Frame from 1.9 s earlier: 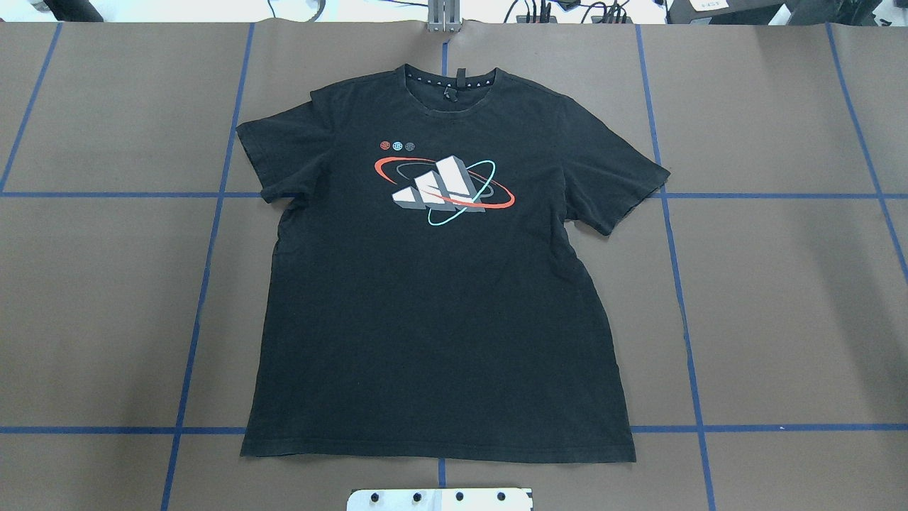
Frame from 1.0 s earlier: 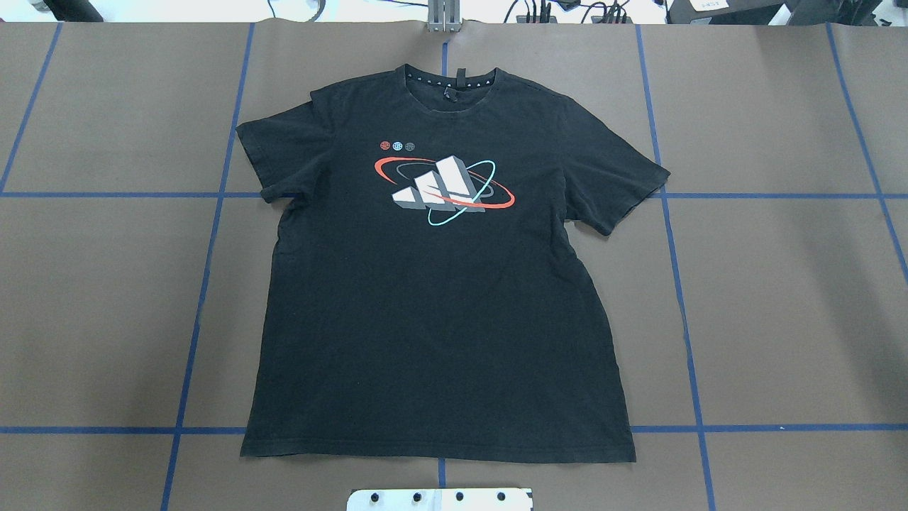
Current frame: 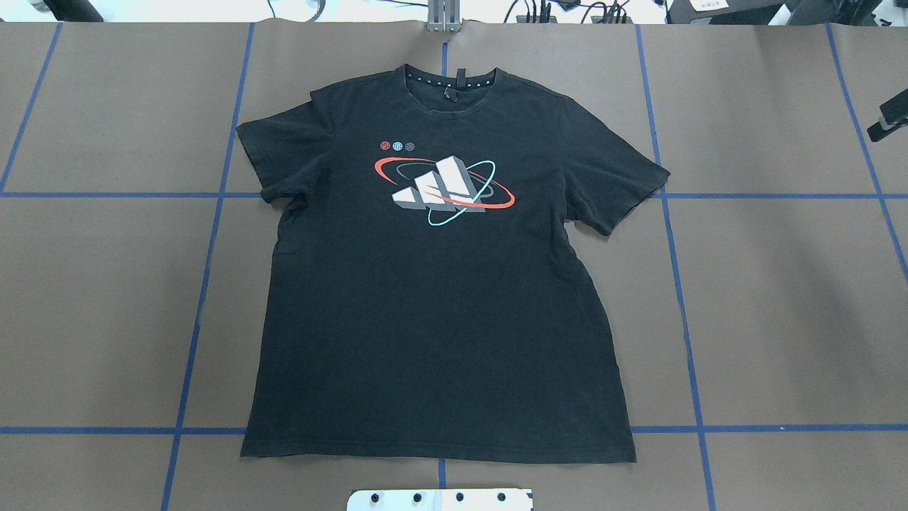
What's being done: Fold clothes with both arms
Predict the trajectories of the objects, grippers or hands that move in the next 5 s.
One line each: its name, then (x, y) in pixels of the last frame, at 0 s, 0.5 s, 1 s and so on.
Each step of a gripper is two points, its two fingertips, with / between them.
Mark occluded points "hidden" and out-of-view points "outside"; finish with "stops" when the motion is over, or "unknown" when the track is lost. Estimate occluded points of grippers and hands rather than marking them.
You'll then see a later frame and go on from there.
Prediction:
robot's left gripper: outside (16, 80)/(61, 94) (84, 84)/(126, 92) (149, 94)/(190, 95) (162, 92)/(202, 92) (167, 96)/(208, 96) stops
robot's right gripper: (876, 137)/outside (814, 107)/(865, 100) (728, 112)/(775, 107) (673, 132)/(715, 127) (648, 160)/(688, 153) (644, 169)/(680, 162) (643, 170)/(675, 165) (644, 172)/(670, 168) (647, 173)/(665, 170) stops

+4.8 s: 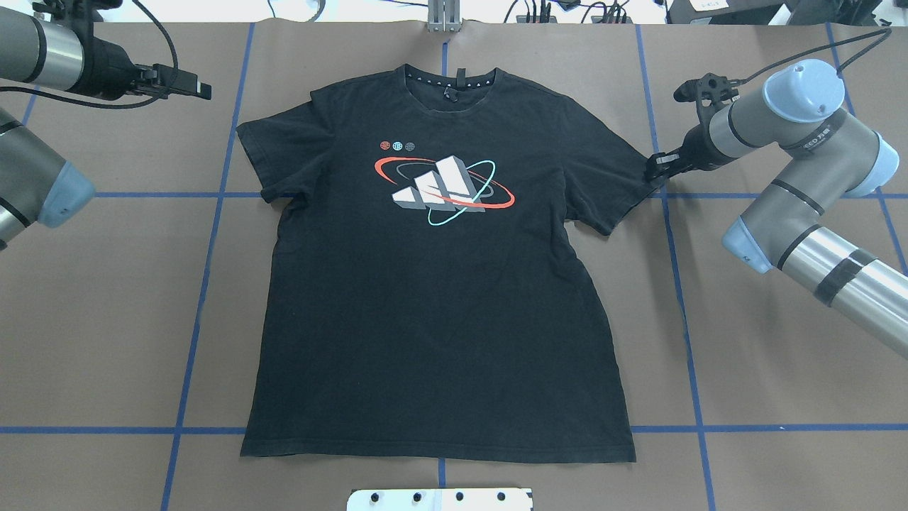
robot's left gripper: (170, 94)/(210, 95) (170, 94)/(210, 94) (170, 93)/(210, 94) (170, 93)/(210, 94) (169, 93)/(209, 94) (168, 93)/(208, 94) (168, 93)/(208, 94) (169, 93)/(209, 93) (177, 90)/(217, 90) (205, 97)/(248, 97) (214, 103)/(252, 104)
robot's right gripper: (648, 177)/(665, 174) (650, 178)/(666, 175) (655, 174)/(656, 174) (629, 149)/(629, 149) (563, 129)/(563, 129) (521, 104)/(521, 104) (494, 107)/(495, 107) (493, 105)/(494, 105) (468, 94)/(496, 97) (504, 90)/(553, 99) (536, 101)/(584, 110)

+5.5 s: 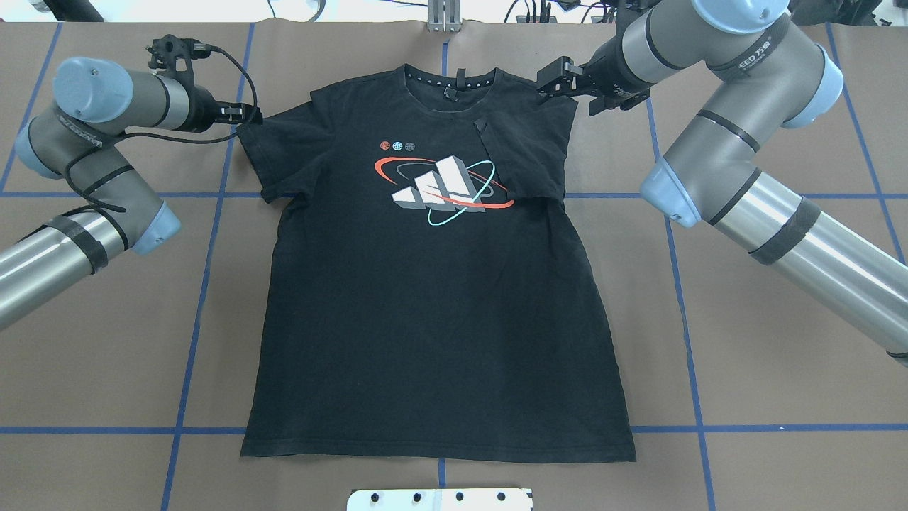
robot's left gripper: (229, 120)/(261, 121) (237, 128)/(263, 129) (239, 130)/(261, 131) (249, 130)/(251, 130) (256, 117)/(257, 117) (296, 103)/(296, 103) (385, 108)/(386, 107) (408, 114)/(409, 114) (396, 119)/(426, 104) (342, 178)/(383, 156) (253, 233)/(295, 211)
robot's right gripper: (540, 100)/(588, 109) (540, 99)/(589, 109) (542, 99)/(590, 109) (542, 99)/(591, 109) (544, 100)/(592, 110) (545, 100)/(593, 110) (544, 100)/(592, 109) (545, 99)/(593, 109) (543, 101)/(591, 112) (542, 120)/(592, 133) (566, 193)/(619, 209)

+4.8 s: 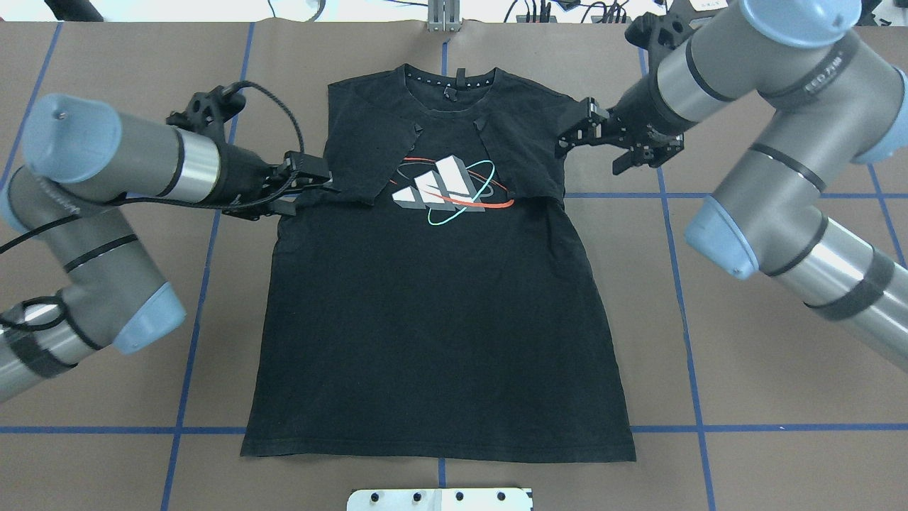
robot's left gripper: (299, 207)/(341, 185) (206, 259)/(245, 239) (169, 278)/(206, 259) stops
robot's right gripper: (556, 151)/(609, 165) (571, 244)/(625, 258) (572, 344)/(627, 350) (593, 421)/(650, 422) (596, 439)/(652, 437) (593, 446)/(648, 443) (596, 449)/(644, 447) (603, 451)/(641, 449) (610, 451)/(639, 450) (613, 451)/(643, 450) (618, 452)/(642, 451)

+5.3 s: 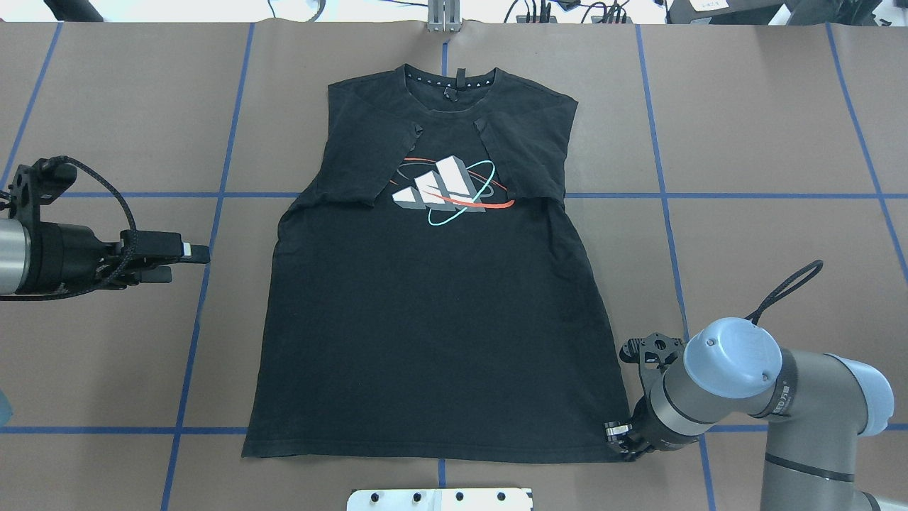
robot's left gripper: (174, 273)/(209, 255) (175, 272)/(211, 254) (174, 287)/(209, 269) (202, 348)/(240, 326) (230, 394)/(269, 370) (236, 411)/(276, 388) (238, 427)/(279, 405) (244, 437)/(286, 416) (245, 444)/(288, 423) (248, 454)/(290, 435) (257, 453)/(292, 437)
robot's right gripper: (622, 452)/(637, 452) (622, 454)/(624, 454) (609, 444)/(610, 444) (593, 427)/(594, 427) (589, 415)/(591, 415) (584, 407)/(586, 407) (585, 406)/(587, 406) (587, 402)/(589, 402) (590, 398)/(591, 398) stops

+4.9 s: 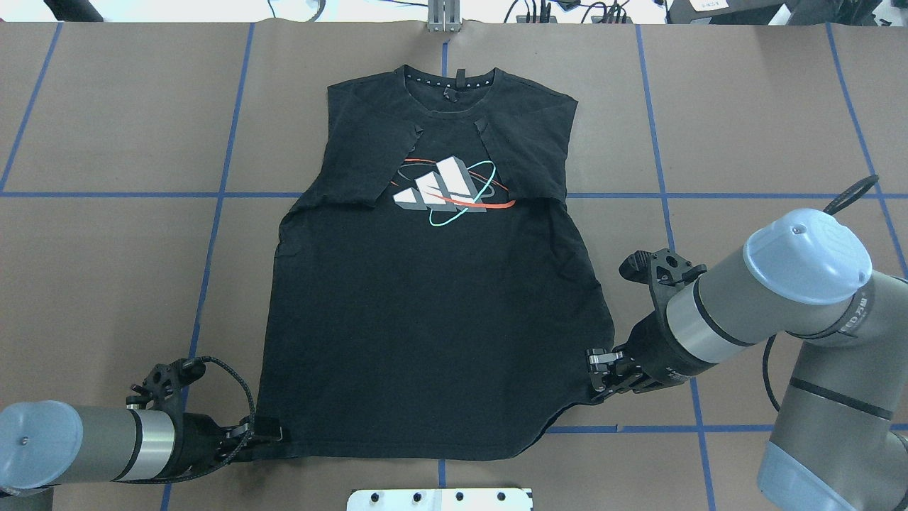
black printed T-shirt: (437, 275) (437, 275) (437, 275) (433, 280) (426, 316) (426, 334) (427, 323) (426, 284) (423, 248) (420, 229) (418, 224)
robot's left gripper: (255, 454)/(291, 437) (267, 450)/(288, 441) (275, 445)/(277, 444) (259, 456)/(261, 455) (242, 498)/(244, 498) outside (222, 485)/(224, 484) (232, 359)/(233, 359) (211, 224)/(212, 223) (250, 169)/(251, 168) (255, 155)/(256, 154)
robot's right gripper: (592, 393)/(594, 393) (594, 391)/(596, 391) (595, 391)/(597, 391) (597, 398)/(598, 398) (634, 438)/(636, 438) (682, 490)/(684, 490) (652, 454)/(654, 454) (631, 347)/(632, 347) (621, 237)/(622, 238) (598, 171)/(599, 172) (587, 138)/(588, 139)

